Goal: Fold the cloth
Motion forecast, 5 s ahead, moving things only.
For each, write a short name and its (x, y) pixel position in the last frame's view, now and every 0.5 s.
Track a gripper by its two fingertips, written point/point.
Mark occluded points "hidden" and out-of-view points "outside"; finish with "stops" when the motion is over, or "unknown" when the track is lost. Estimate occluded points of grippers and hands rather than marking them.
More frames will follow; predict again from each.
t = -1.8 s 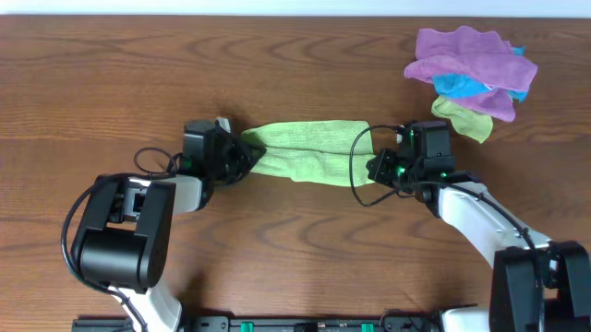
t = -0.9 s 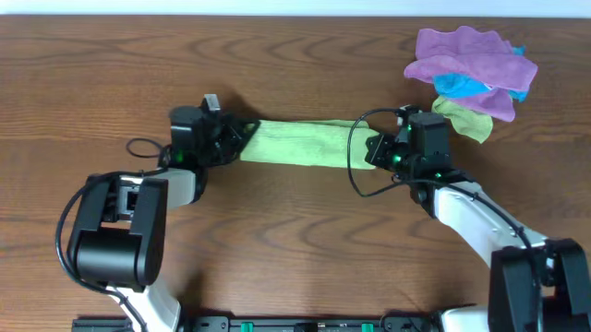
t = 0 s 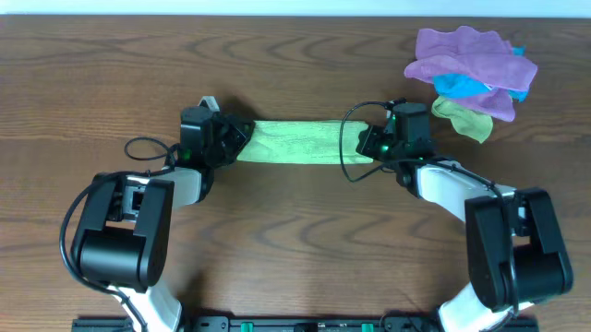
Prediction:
light green cloth: (305, 142) (305, 140) (302, 139) (287, 135) stops
robot's left gripper: (250, 122)/(251, 122) (251, 122)/(251, 121) (247, 121)/(254, 112) (230, 119)/(245, 98) (223, 117)/(234, 95) (208, 121)/(220, 96) (216, 123)/(230, 98) (218, 123)/(232, 97) (224, 123)/(237, 97) (230, 115)/(243, 90) (239, 112)/(251, 87)
robot's right gripper: (361, 134)/(361, 134) (360, 129)/(360, 129) (352, 129)/(356, 131) (346, 125)/(372, 133) (354, 133)/(382, 142) (353, 133)/(380, 143) stops

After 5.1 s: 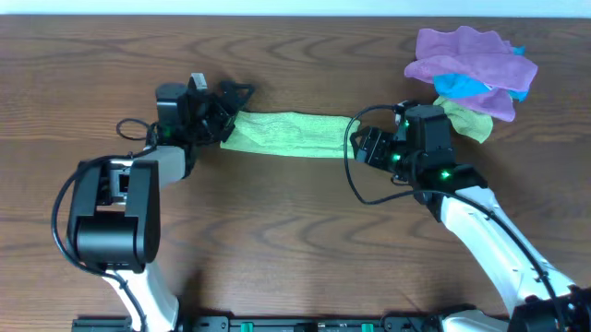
robot's left gripper: (239, 112)/(250, 87) (231, 119)/(237, 92) (217, 123)/(225, 95) (216, 117)/(227, 93) (236, 105)/(237, 104) (243, 124)/(243, 123) (244, 133)/(245, 133) (244, 138)/(244, 137) (244, 138)/(244, 138) (243, 140)/(244, 139) (246, 143)/(247, 142)
robot's right gripper: (351, 137)/(377, 147) (352, 138)/(377, 148) (351, 138)/(377, 148) (352, 137)/(375, 146) (344, 139)/(370, 149) (338, 142)/(369, 154) (328, 159)/(358, 171) (327, 149)/(356, 162) (328, 140)/(349, 150) (336, 139)/(339, 141) (342, 144)/(342, 144)

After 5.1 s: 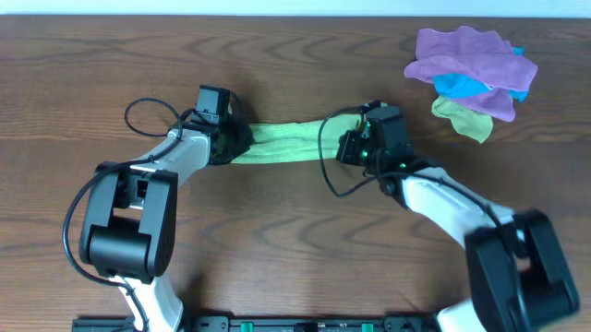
light green cloth: (293, 141) (280, 146) (270, 148) (261, 151) (257, 151) (252, 151) (248, 151) stops
robot's left gripper: (247, 143)/(248, 143) (248, 144)/(249, 144) (249, 145)/(250, 145) (242, 150)/(243, 150) (228, 136)/(228, 136) (191, 137)/(192, 136) (188, 138)/(189, 138) (184, 141)/(185, 140) (174, 141)/(175, 140) (157, 161)/(186, 136) (177, 184)/(202, 153)
robot's right gripper: (340, 138)/(340, 138) (309, 137)/(309, 137) (280, 130)/(280, 130) (269, 132)/(269, 132) (258, 133)/(258, 133) (248, 140)/(248, 140) (233, 148)/(233, 148) (227, 153)/(232, 151) (205, 163)/(231, 149) (229, 159)/(269, 143) (303, 154)/(351, 143)

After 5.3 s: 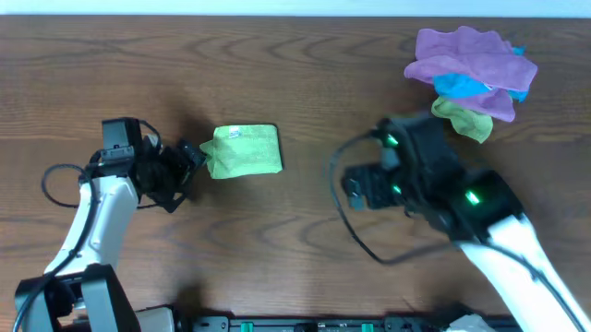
light green cloth: (244, 151) (244, 151) (244, 151) (245, 149) (248, 135) (226, 89) (206, 51) (190, 61) (183, 67) stops
robot's left gripper: (191, 189)/(210, 156) (214, 188)/(229, 155) (222, 181)/(234, 148) (225, 175)/(238, 142) (236, 138)/(236, 137) (208, 78)/(208, 77) (191, 46)/(192, 45) (174, 63)/(175, 63) (163, 83)/(170, 62) (151, 102)/(164, 70) (135, 98)/(159, 68)
robot's right gripper: (347, 185)/(394, 178) (388, 215)/(431, 217) stops

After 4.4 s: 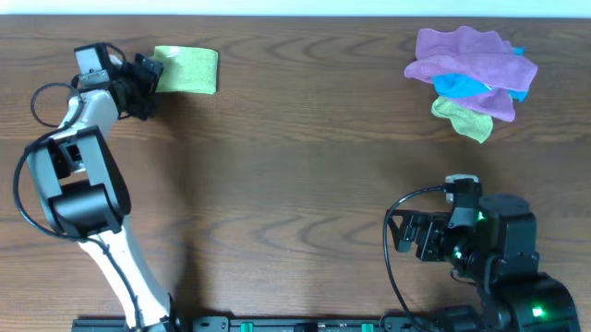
robot's left gripper: (153, 100)/(164, 68) (134, 95)/(156, 64) (156, 91)/(190, 66) (146, 114)/(189, 97) (150, 138)/(198, 132) (156, 191)/(206, 199) (146, 209)/(196, 212) (140, 222)/(189, 220) (144, 230)/(191, 228) stops

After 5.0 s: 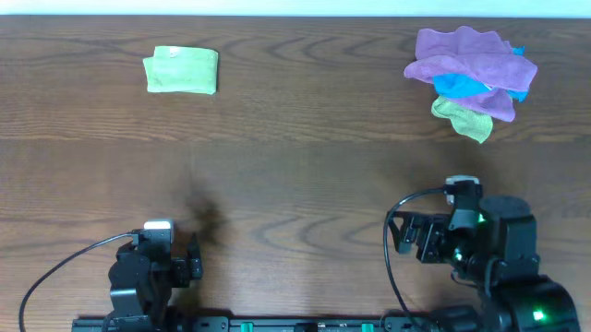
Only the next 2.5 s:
robot's right gripper: (388, 216)/(431, 218) (403, 219)/(450, 217) (408, 229)/(455, 227) stops

